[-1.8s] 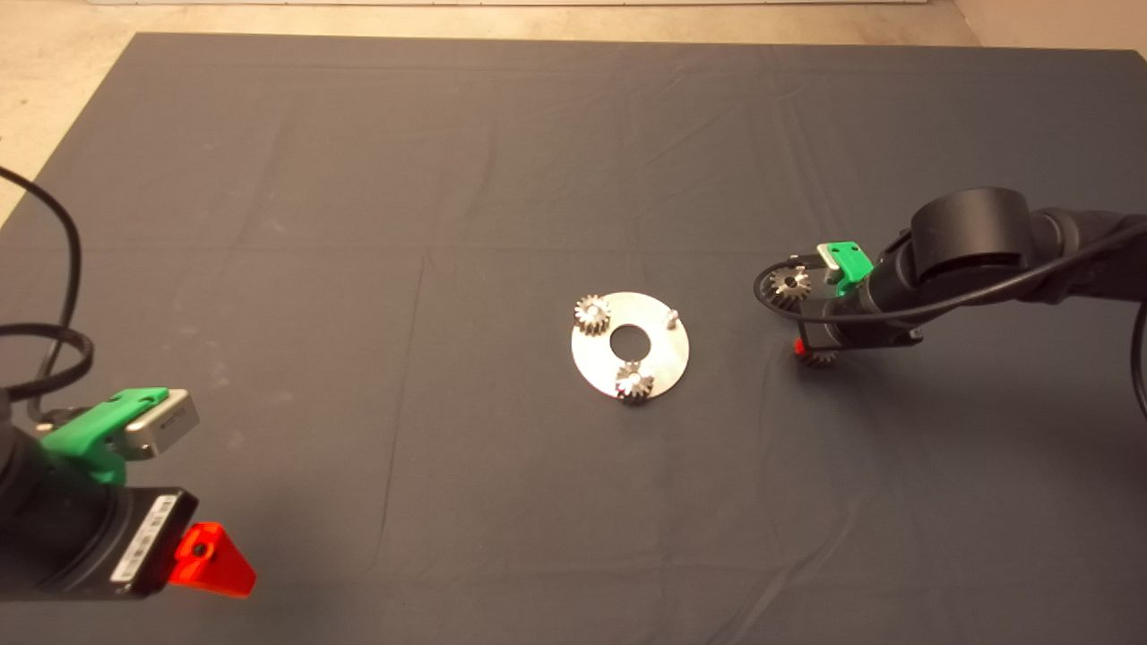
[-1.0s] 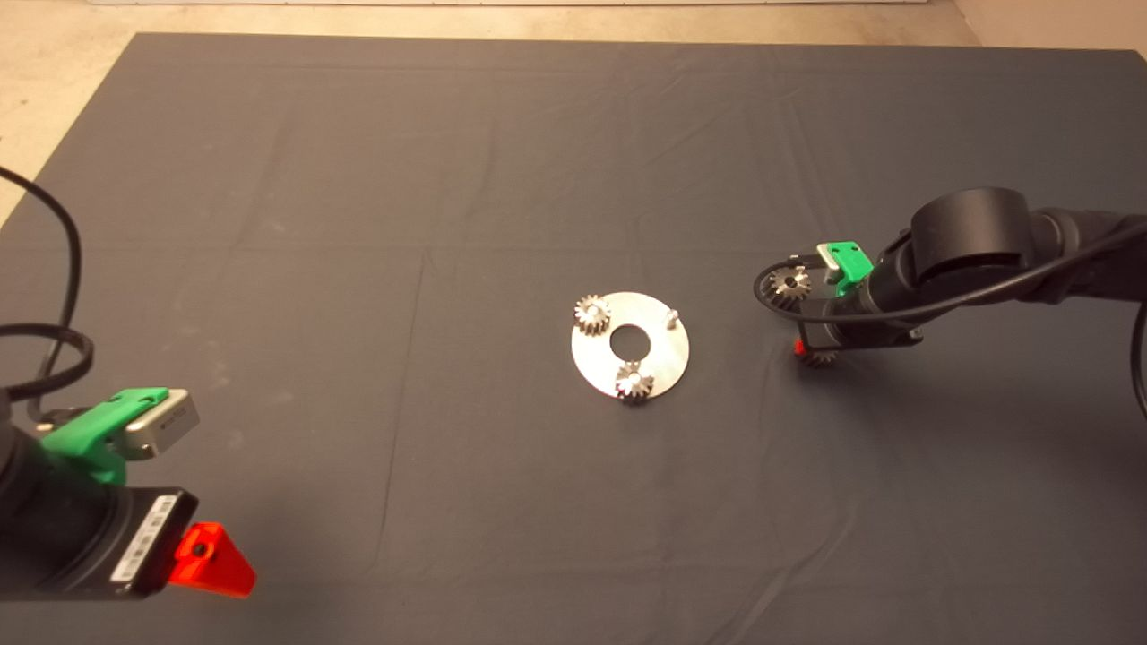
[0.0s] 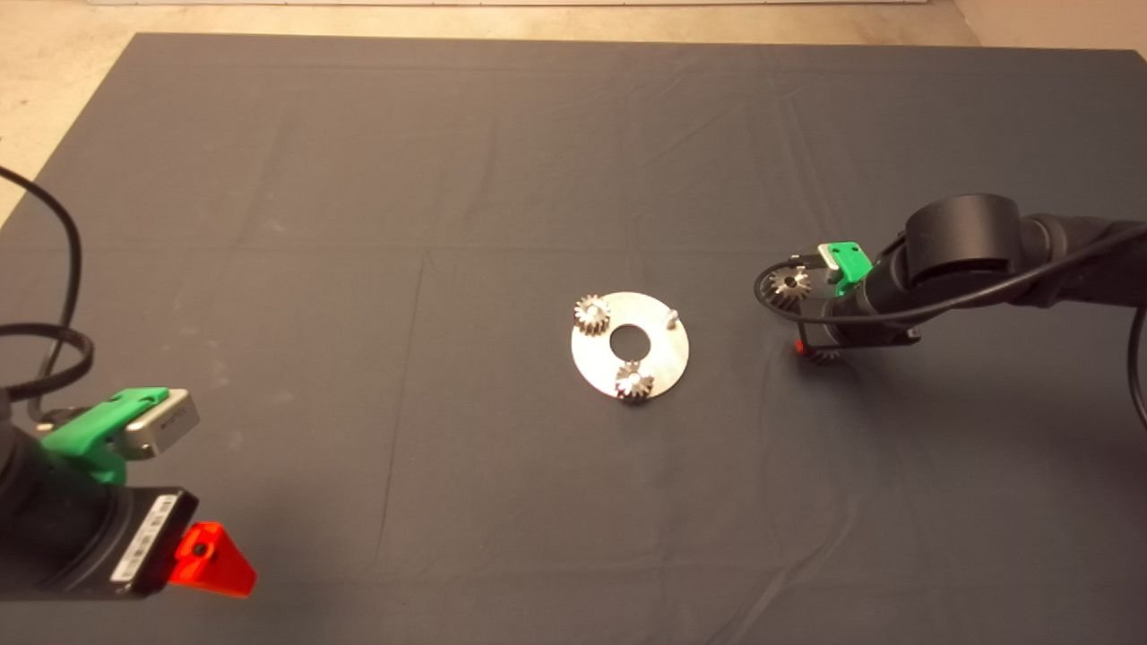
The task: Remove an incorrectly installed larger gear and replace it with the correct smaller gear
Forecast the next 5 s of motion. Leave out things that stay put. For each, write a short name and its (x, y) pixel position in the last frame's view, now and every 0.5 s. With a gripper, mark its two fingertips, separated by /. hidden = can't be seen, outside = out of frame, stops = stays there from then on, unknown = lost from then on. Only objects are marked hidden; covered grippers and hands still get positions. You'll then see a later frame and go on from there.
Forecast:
small silver gear: (823, 344) (823, 342) (823, 342) (822, 342) (818, 344) (814, 336) (815, 305) (795, 299) (753, 297) (705, 300) (689, 303)
robot's right gripper: (803, 344)/(838, 343) (803, 343)/(837, 342) (804, 343)/(837, 341) (803, 343)/(834, 341) (803, 343)/(833, 341) (797, 331)/(827, 328) (801, 301)/(832, 298) (782, 299)/(814, 295) (738, 291)/(768, 287) (689, 296)/(718, 292) (678, 297)/(707, 292)

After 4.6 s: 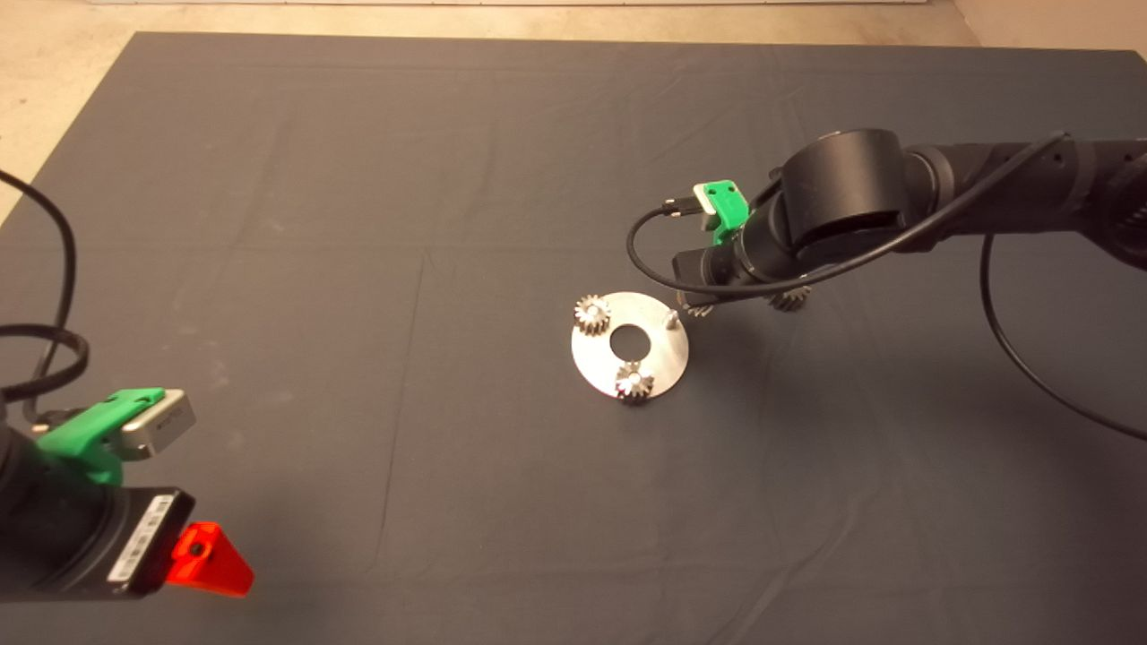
small silver gear: (695, 301) (688, 303) (683, 310) (679, 329) (679, 334) (686, 327) (684, 315) stops
robot's right gripper: (684, 296)/(714, 292) (675, 298)/(704, 293) (671, 306)/(700, 300) (668, 333)/(696, 328) (670, 334)/(699, 328) (676, 323)/(704, 319) (673, 311)/(701, 306) stops

